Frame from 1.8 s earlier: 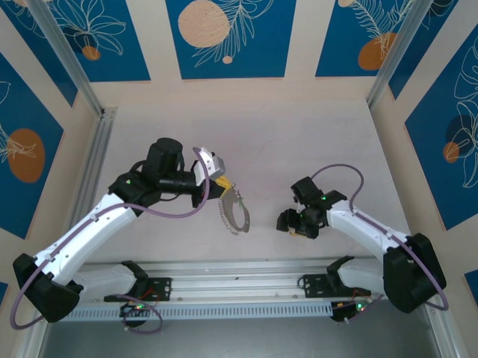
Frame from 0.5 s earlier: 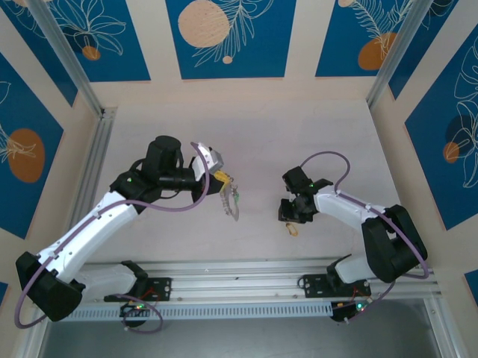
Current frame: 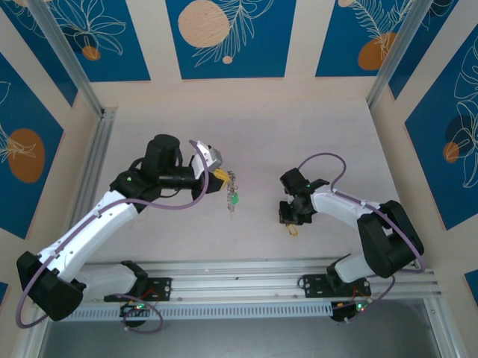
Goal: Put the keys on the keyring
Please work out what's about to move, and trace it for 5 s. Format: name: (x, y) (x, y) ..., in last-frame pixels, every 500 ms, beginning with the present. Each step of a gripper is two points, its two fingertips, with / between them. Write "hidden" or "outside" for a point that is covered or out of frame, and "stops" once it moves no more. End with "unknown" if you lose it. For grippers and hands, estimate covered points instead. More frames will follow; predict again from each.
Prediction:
large metal keyring: (231, 194) (232, 199) (231, 197) (232, 199) (231, 198) (231, 197) (229, 199) (225, 205) stops
key with yellow tag: (291, 228) (287, 228) (287, 227) (286, 227) (285, 227) (273, 219) (261, 210) (250, 199) (234, 194) (227, 191) (227, 189)
robot's left gripper: (228, 179)/(228, 179) (228, 179)/(228, 179) (228, 179)/(228, 179) (228, 179)/(228, 179) (228, 179)/(228, 179) (229, 179)/(229, 179) (224, 180)/(224, 180) (219, 184)/(219, 184) stops
robot's right gripper: (284, 221)/(289, 221) (276, 221)/(281, 221) (277, 220)/(285, 220) (280, 223)/(287, 223) (282, 223)/(283, 223) (274, 214)/(275, 214) (259, 215)/(259, 215) (250, 194)/(250, 194) (230, 188)/(230, 188) (226, 184)/(226, 184) (226, 181)/(226, 180)

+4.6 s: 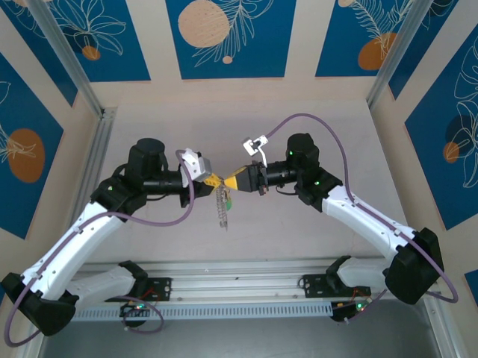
key with yellow tag: (226, 190) (227, 189) (228, 188) (227, 188) (224, 189) (232, 196) (237, 199) (234, 193) stops
robot's right gripper: (225, 183)/(225, 182) (226, 180)/(226, 179) (227, 180)/(227, 180) (226, 181)/(226, 181) (225, 185)/(227, 183) (241, 199)/(243, 192) (234, 198)/(235, 189) (236, 194)/(235, 189) (231, 192)/(230, 187) (228, 184)/(228, 181) (228, 189)/(228, 186)

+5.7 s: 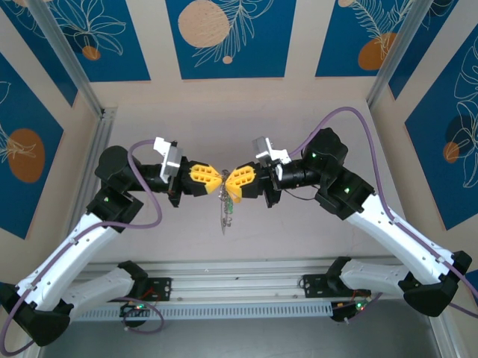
key with green tag: (229, 204) (229, 203) (228, 204) (229, 204) (227, 204) (227, 189) (228, 198) (227, 203) (227, 204) (229, 204) (230, 206)
key with yellow tag: (232, 193) (228, 189) (228, 190) (229, 190) (229, 191) (230, 180) (232, 185) (233, 188) (233, 191) stops
robot's left gripper: (221, 180)/(221, 180) (221, 179)/(221, 179) (222, 180)/(222, 180) (222, 181)/(222, 181) (222, 182)/(222, 182) (217, 161)/(218, 181) (221, 169)/(221, 181) (225, 175)/(226, 183) (225, 180)/(225, 180) (226, 184)/(226, 184) (226, 184)/(226, 184)
robot's right gripper: (226, 185)/(226, 184) (227, 187)/(226, 181) (230, 186)/(229, 179) (227, 183)/(226, 175) (226, 181)/(226, 180) (228, 171)/(228, 170) (228, 178)/(228, 177) (226, 181)/(226, 180) (227, 182)/(227, 181) (235, 187)/(235, 177) (233, 189)/(232, 182)

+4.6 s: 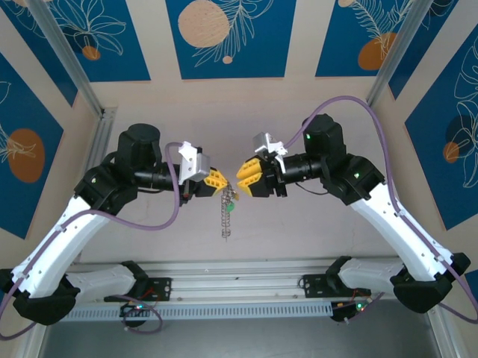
large metal keyring: (226, 210) (226, 211) (226, 205) (227, 206) (226, 205) (227, 207) (229, 209) (229, 207) (229, 202) stops
robot's right gripper: (238, 186)/(237, 178) (232, 188)/(231, 184) (232, 187)/(232, 186) (231, 188)/(231, 188) (233, 187)/(232, 186) (233, 186)/(233, 186) (233, 188)/(233, 187) (234, 189)/(234, 188) (234, 188)/(234, 188) (234, 192)/(230, 184) (244, 198)/(243, 187)

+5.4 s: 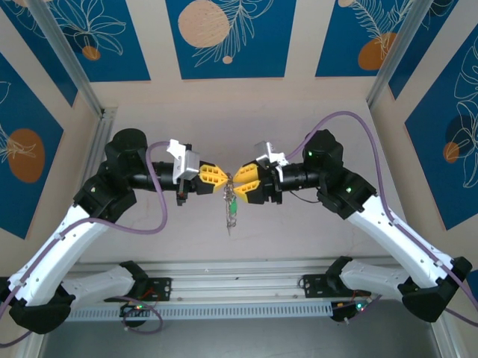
robot's left gripper: (227, 180)/(227, 180) (227, 180)/(227, 180) (227, 181)/(227, 181) (227, 182)/(227, 182) (227, 181)/(227, 181) (227, 182)/(227, 182) (227, 180)/(227, 180) (224, 168)/(224, 182) (228, 175)/(229, 184) (229, 182)/(229, 183) (229, 185)/(229, 185)
robot's right gripper: (234, 191)/(233, 181) (235, 191)/(234, 181) (238, 194)/(236, 184) (233, 191)/(231, 183) (233, 191)/(231, 179) (229, 186)/(228, 177) (229, 183)/(229, 182) (228, 184)/(228, 183) (229, 187)/(229, 186) (229, 187)/(229, 186) (233, 191)/(233, 175)

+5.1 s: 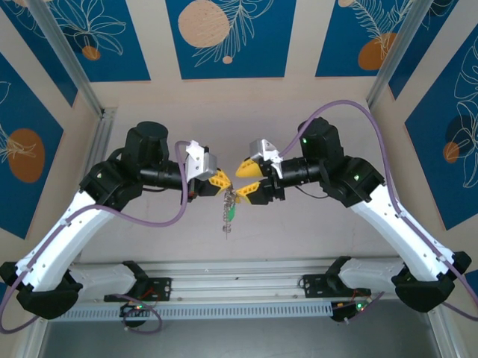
robot's right gripper: (237, 192)/(237, 175) (239, 189)/(238, 178) (234, 190)/(233, 183) (233, 192)/(232, 186) (238, 198)/(236, 192) (236, 197)/(234, 191) (234, 197)/(232, 191) (234, 197)/(232, 191) (235, 193)/(234, 188) (234, 197)/(232, 191) (229, 196)/(228, 192)

